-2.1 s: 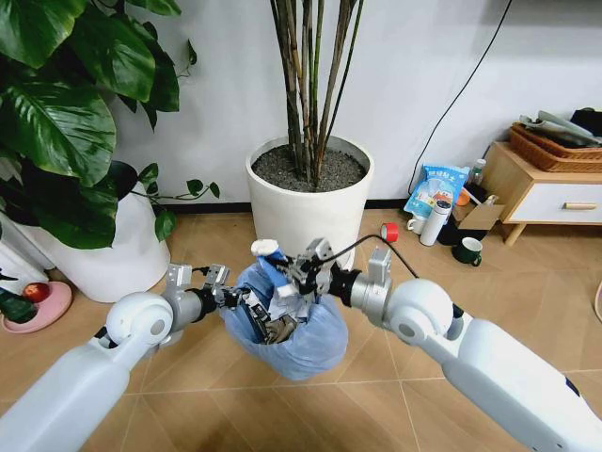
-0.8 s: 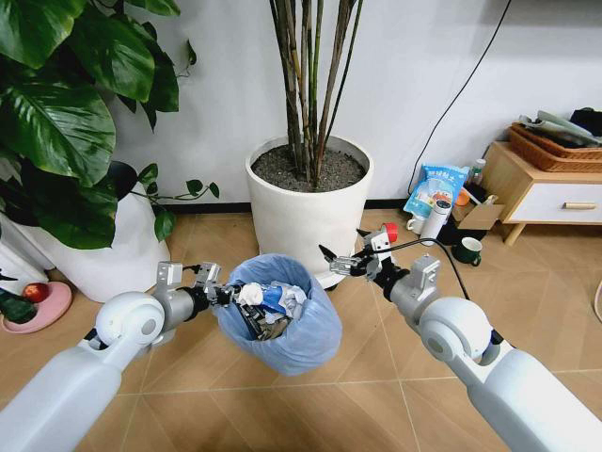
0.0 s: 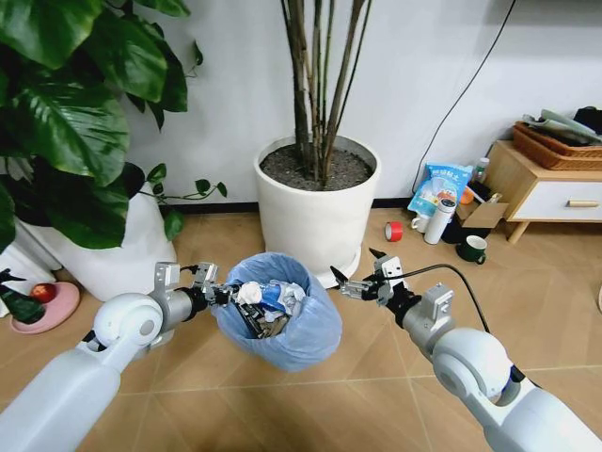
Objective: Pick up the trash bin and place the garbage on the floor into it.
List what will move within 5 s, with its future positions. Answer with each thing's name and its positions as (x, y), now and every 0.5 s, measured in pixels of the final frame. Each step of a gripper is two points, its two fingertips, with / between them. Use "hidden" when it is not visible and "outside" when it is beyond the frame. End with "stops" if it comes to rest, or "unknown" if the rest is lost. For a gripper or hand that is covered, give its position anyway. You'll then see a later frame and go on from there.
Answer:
trash bin with blue liner: (277, 312) (277, 314) (277, 314) (277, 315) (274, 319) (268, 322) (264, 327) (264, 331) (265, 337) (261, 340) (259, 344)
crumpled blue and white wrapper: (264, 296) (263, 298) (262, 298) (261, 300) (257, 304) (251, 307) (247, 312) (247, 317) (248, 322) (244, 325) (242, 329)
robot's left gripper: (240, 287)/(240, 287) (241, 287)/(241, 287) (240, 288)/(240, 288) (239, 289)/(239, 289) (235, 293)/(235, 293) (231, 294)/(231, 294) (224, 300)/(225, 300) (226, 303)/(226, 303) (225, 309)/(225, 309) (222, 310)/(223, 310) (219, 318)/(219, 318)
robot's right gripper: (367, 251)/(334, 267) (364, 255)/(332, 272) (362, 255)/(329, 273) (362, 259)/(329, 277) (365, 262)/(332, 280) (372, 257)/(338, 275) (370, 261)/(337, 278) (374, 263)/(340, 281) (376, 266)/(341, 284) (382, 266)/(347, 282) (397, 272)/(362, 288)

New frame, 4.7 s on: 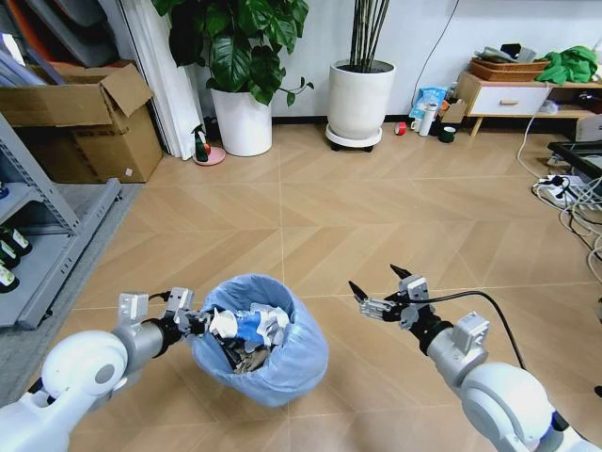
trash bin with blue liner: (259, 340) (260, 346) (261, 352) (262, 359) (262, 360) (261, 358) (253, 355) (217, 344) (196, 338) stops
crumpled blue and white wrapper: (242, 326) (242, 331) (242, 336) (243, 342) (243, 343) (242, 342) (234, 340) (202, 335) (183, 333) (184, 333) (192, 327)
robot's left gripper: (219, 313)/(219, 313) (219, 322)/(219, 322) (219, 326)/(219, 326) (219, 327)/(220, 327) (220, 327)/(220, 327) (220, 327)/(220, 327) (213, 324)/(213, 324) (157, 332)/(158, 332) (151, 349)/(151, 349) (152, 350)/(154, 349) (142, 346)/(166, 333)
robot's right gripper: (389, 268)/(354, 283) (395, 274)/(360, 291) (394, 278)/(358, 296) (394, 278)/(358, 296) (395, 281)/(359, 299) (395, 282)/(359, 300) (402, 277)/(365, 295) (407, 277)/(371, 293) (410, 273)/(374, 288) (408, 275)/(373, 290) (405, 277)/(370, 291)

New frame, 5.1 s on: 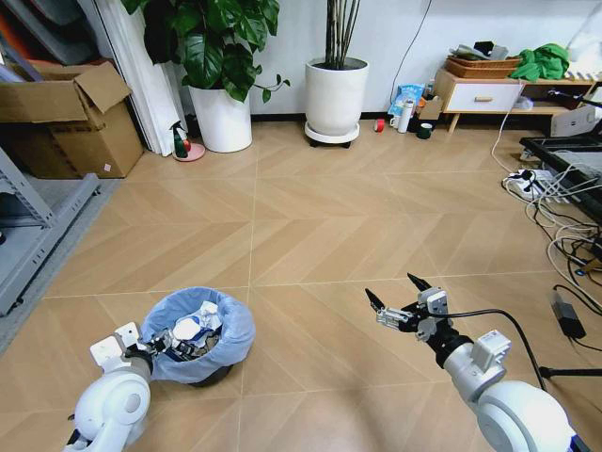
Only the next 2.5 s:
crumpled blue and white wrapper: (194, 325) (198, 343) stops
robot's left gripper: (140, 344)/(167, 330) (121, 310)/(161, 295) (134, 298)/(180, 296) (136, 320)/(184, 318) (133, 316)/(180, 313) unknown
robot's right gripper: (405, 276)/(370, 291) (429, 268)/(390, 277) (511, 276)/(462, 273) (522, 277)/(468, 279) (514, 284)/(461, 284) unknown

